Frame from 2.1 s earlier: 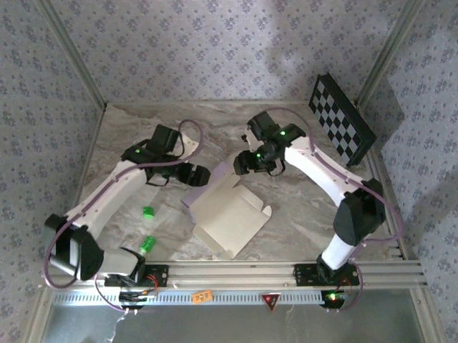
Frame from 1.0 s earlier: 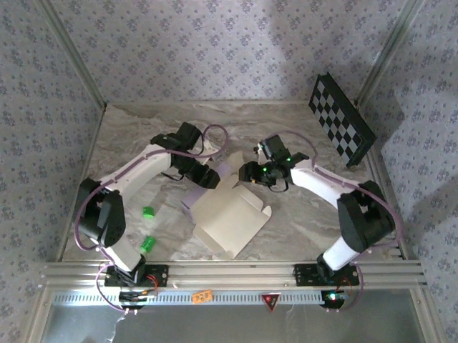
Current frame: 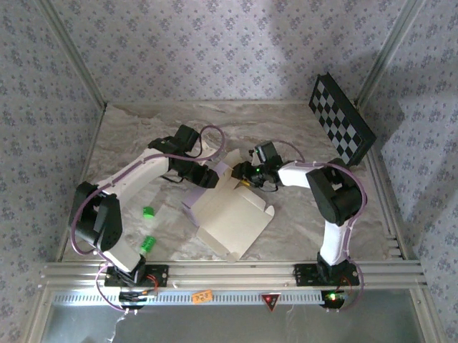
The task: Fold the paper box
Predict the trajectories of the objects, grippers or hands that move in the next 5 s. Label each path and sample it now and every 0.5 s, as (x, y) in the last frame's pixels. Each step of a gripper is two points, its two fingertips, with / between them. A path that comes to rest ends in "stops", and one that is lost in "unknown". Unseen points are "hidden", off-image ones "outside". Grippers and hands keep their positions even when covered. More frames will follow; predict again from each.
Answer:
lavender and cream paper box: (228, 209) (228, 208) (228, 208) (229, 208) (229, 208) (230, 210) (231, 214) (232, 217) (231, 218) (231, 218) (228, 219)
robot's left gripper: (207, 181)/(216, 184) (207, 181)/(215, 184) (206, 181)/(215, 184) (206, 180)/(215, 183) (207, 181)/(215, 183) (207, 181)/(216, 184) (212, 184)/(220, 189) (214, 187)/(222, 192) (213, 187)/(221, 192) stops
robot's right gripper: (232, 176)/(240, 180) (228, 177)/(235, 182) (226, 179)/(234, 184) (223, 180)/(230, 185) (225, 187)/(228, 189) (227, 188)/(227, 189) (235, 185)/(240, 186) (251, 175)/(260, 171) (245, 166)/(249, 160) (247, 170)/(247, 170) (242, 179)/(242, 179)

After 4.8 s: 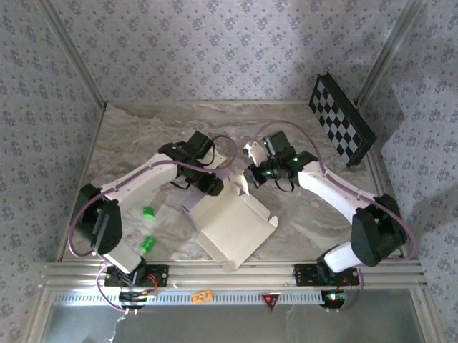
lavender and cream paper box: (230, 219) (225, 220) (220, 222) (221, 221) (230, 213) (232, 207) (229, 209) stops
robot's left gripper: (210, 185)/(218, 191) (210, 186)/(219, 190) (204, 184)/(218, 188) (193, 180)/(209, 183) (194, 193)/(204, 194) (195, 190)/(203, 190) (191, 190)/(199, 189) (192, 190)/(200, 188) (184, 181)/(198, 177) (195, 173)/(213, 170) (202, 178)/(219, 177)
robot's right gripper: (244, 175)/(245, 175) (239, 182)/(239, 182) (230, 182)/(230, 182) (227, 182)/(227, 182) (219, 174)/(219, 173) (216, 174)/(216, 174) (216, 183)/(217, 183) stops

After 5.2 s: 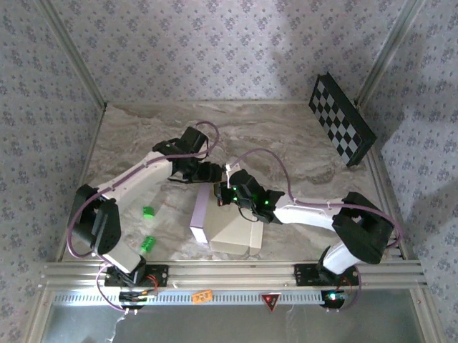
lavender and cream paper box: (228, 211) (227, 214) (225, 224) (225, 229) (225, 231) (226, 231) (225, 229) (222, 227) (220, 226) stops
robot's left gripper: (202, 179)/(217, 179) (203, 179)/(216, 180) (208, 184)/(220, 187) (211, 187)/(222, 191) (213, 188)/(224, 192) (214, 189)/(225, 192) (212, 187)/(223, 190) (208, 188)/(223, 192) (207, 189)/(223, 192) (208, 186)/(225, 189) (199, 172)/(217, 173)
robot's right gripper: (215, 187)/(215, 187) (223, 192)/(231, 190) (240, 196)/(250, 189) (225, 204)/(231, 195) (224, 197)/(227, 191) (222, 195)/(224, 192) (220, 192)/(221, 191) (222, 187)/(222, 187) (222, 188)/(224, 186) (221, 186)/(226, 182) (219, 187)/(224, 182)

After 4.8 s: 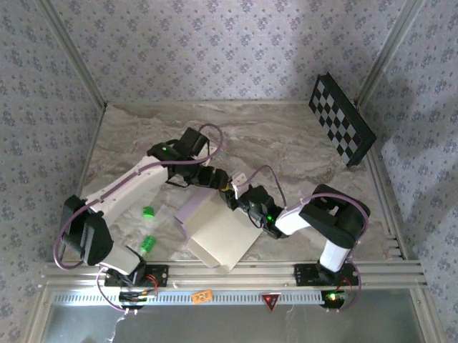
lavender and cream paper box: (218, 225) (218, 224) (220, 225) (221, 225) (220, 223) (224, 225) (225, 226) (226, 223) (225, 221) (225, 214) (242, 204)
robot's left gripper: (206, 181)/(224, 184) (189, 171)/(205, 169) (195, 182)/(203, 181) (200, 181)/(207, 181) (200, 178)/(207, 178) (200, 183)/(209, 182) (202, 193)/(208, 193) (206, 192)/(211, 192) (207, 190)/(212, 189) (186, 177)/(193, 175) (181, 183)/(189, 181)
robot's right gripper: (220, 185)/(225, 181) (218, 186)/(223, 181) (216, 182)/(222, 177) (219, 178)/(220, 177) (220, 176)/(222, 175) (219, 190)/(225, 184) (223, 192)/(227, 189) (224, 190)/(225, 189) (225, 187)/(226, 187) (229, 182)/(229, 182) (243, 180)/(243, 179)

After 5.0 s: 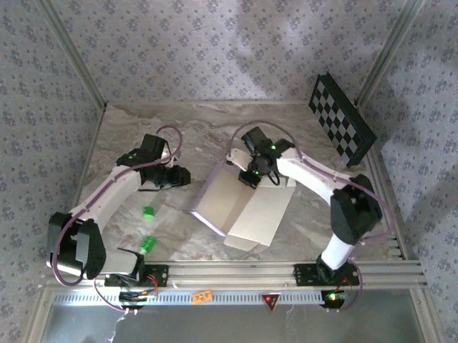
robot's left gripper: (181, 183)/(189, 181) (195, 196)/(203, 194) (200, 201)/(207, 200) (204, 206)/(210, 205) (203, 204)/(212, 203) (214, 194)/(224, 195) (213, 198)/(219, 200) (216, 197)/(220, 198) (215, 198)/(219, 199) (217, 198)/(217, 198) (206, 182)/(218, 184)
robot's right gripper: (243, 180)/(243, 179) (251, 182)/(252, 179) (234, 158)/(240, 149) (252, 161)/(267, 157) (256, 183)/(271, 181) (256, 184)/(266, 183) (256, 184)/(266, 184) (256, 184)/(265, 184) (256, 184)/(265, 184) (257, 185)/(265, 185) (264, 185)/(264, 185)

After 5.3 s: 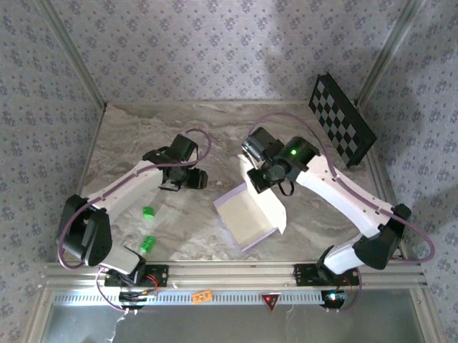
lavender and cream paper box: (253, 208) (243, 197) (230, 184) (230, 184) (230, 184) (230, 184) (231, 184) (232, 184) (231, 175) (230, 165) (230, 156)
robot's left gripper: (191, 183)/(203, 183) (175, 181)/(188, 181) (163, 176)/(186, 175) (167, 169)/(190, 171) (179, 163)/(194, 165) (187, 163)/(198, 166) (195, 163)/(201, 165) (196, 166)/(200, 167) (198, 166)/(200, 166) (197, 154)/(197, 154) (202, 137)/(202, 137)
robot's right gripper: (261, 179)/(261, 179) (238, 168)/(238, 168) (225, 159)/(224, 150) (246, 150)/(257, 126) (271, 160)/(290, 148) (264, 170)/(274, 161) (261, 165)/(267, 158) (263, 163)/(265, 161) (263, 161)/(263, 161) (256, 150)/(256, 150) (256, 140)/(257, 140)

